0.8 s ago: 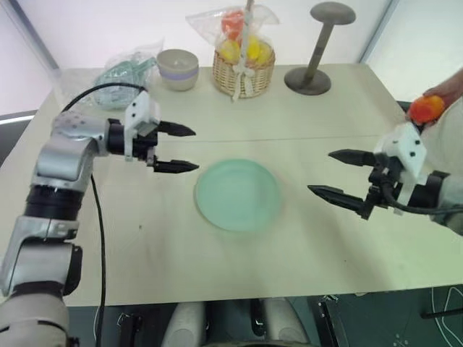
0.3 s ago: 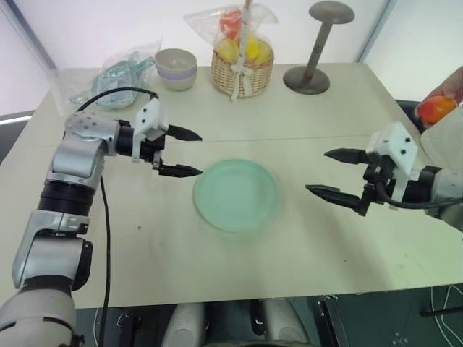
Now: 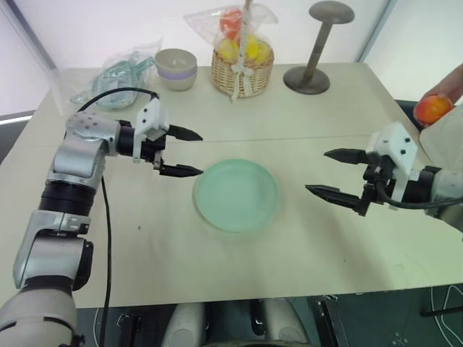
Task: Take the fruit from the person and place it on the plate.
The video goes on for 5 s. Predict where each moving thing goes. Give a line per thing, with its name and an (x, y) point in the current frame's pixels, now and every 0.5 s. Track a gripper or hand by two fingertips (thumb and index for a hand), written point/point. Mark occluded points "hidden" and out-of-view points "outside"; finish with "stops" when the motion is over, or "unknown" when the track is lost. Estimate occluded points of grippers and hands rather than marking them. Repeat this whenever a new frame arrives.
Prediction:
red-orange fruit: (433, 111) (424, 111) (349, 97) (273, 84) (275, 83) (279, 81) (283, 80) (286, 79) (292, 88) (281, 159) (255, 173)
left gripper: (203, 140)/(204, 172) (205, 139)/(206, 171) (207, 123)/(213, 155) (208, 107)/(219, 140) (206, 110)/(219, 142) (205, 107)/(220, 139) (204, 104)/(220, 136) (201, 99)/(217, 132) (197, 103)/(211, 136) (191, 121)/(198, 155) (190, 141)/(193, 174)
right gripper: (323, 154)/(305, 186) (325, 155)/(305, 186) (332, 138)/(307, 166) (340, 122)/(310, 146) (323, 97)/(293, 108) (306, 84)/(278, 93) (288, 72)/(263, 77) (289, 74)/(265, 80) (294, 84)/(273, 94) (281, 150)/(265, 172) (255, 167)/(242, 185)
human hand: (438, 96)/(418, 108) (424, 96)/(415, 114) (353, 79)/(333, 99) (282, 61)/(252, 84) (284, 60)/(252, 84) (290, 59)/(255, 86) (295, 57)/(258, 88) (298, 59)/(261, 88) (297, 64)/(268, 90) (347, 84)/(332, 89) (435, 118)/(427, 124)

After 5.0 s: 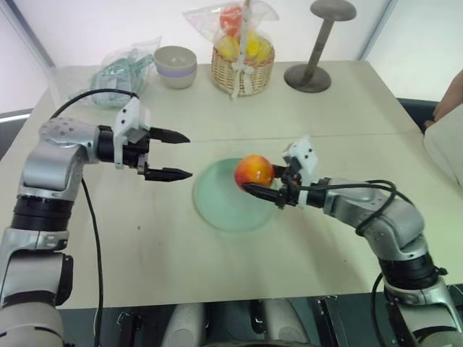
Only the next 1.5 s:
red-orange fruit: (255, 173) (255, 185) (256, 197) (256, 206)
left gripper: (190, 141)/(193, 174) (192, 144)/(194, 178) (193, 147)/(195, 181) (195, 150)/(195, 184)
right gripper: (255, 167)/(242, 185) (281, 169)/(265, 193) (306, 171)/(289, 201) (326, 173)/(308, 207)

